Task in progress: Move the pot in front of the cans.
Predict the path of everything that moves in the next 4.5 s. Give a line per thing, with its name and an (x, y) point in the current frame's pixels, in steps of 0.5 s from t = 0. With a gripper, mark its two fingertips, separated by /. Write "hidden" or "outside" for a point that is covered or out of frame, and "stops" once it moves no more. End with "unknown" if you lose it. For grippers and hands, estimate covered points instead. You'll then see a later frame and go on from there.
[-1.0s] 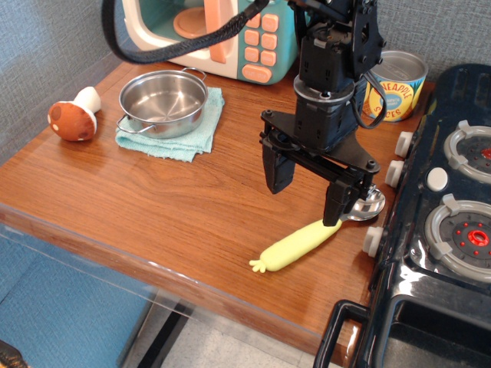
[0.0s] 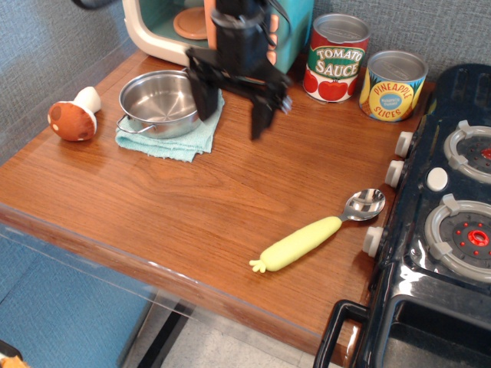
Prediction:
small steel pot: (163, 104) (163, 104) (163, 104) (163, 107) (197, 84) (293, 108) (331, 146) (321, 149) (301, 158) (301, 158)
black robot gripper: (206, 119)/(256, 138) (172, 98)/(216, 113) (176, 118)/(208, 132) (189, 119)/(203, 127) (232, 95)/(239, 100) (327, 125)/(335, 131) (361, 166)/(371, 173) (351, 169)/(362, 177) (334, 162)/(356, 174) (353, 164)/(403, 189)

